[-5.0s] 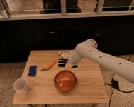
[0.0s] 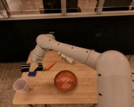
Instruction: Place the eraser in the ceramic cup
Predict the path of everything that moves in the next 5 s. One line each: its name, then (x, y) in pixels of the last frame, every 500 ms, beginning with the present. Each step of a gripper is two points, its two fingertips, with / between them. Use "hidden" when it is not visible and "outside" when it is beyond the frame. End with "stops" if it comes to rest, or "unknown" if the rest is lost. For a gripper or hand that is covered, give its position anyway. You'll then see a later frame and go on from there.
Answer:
black and white striped eraser: (32, 67) (31, 68) (30, 69) (29, 70) (28, 71) (27, 72) (26, 73) (25, 74) (24, 74) (23, 75) (22, 76)
robot's right gripper: (30, 69)/(29, 68) (27, 70)/(27, 69) (26, 71)/(25, 70) (24, 72)/(24, 71) (22, 73)/(22, 72) (20, 74)/(20, 74) (19, 76)/(19, 75) (19, 76)/(19, 76) (19, 77)/(19, 76) (19, 77)/(19, 77) (19, 78)/(18, 77)

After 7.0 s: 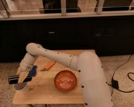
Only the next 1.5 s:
black and white striped eraser: (20, 79) (21, 80) (21, 81) (22, 81)
robot's right gripper: (17, 81)/(17, 81) (18, 85)/(15, 79) (20, 89)/(14, 76) (20, 89)/(14, 76)

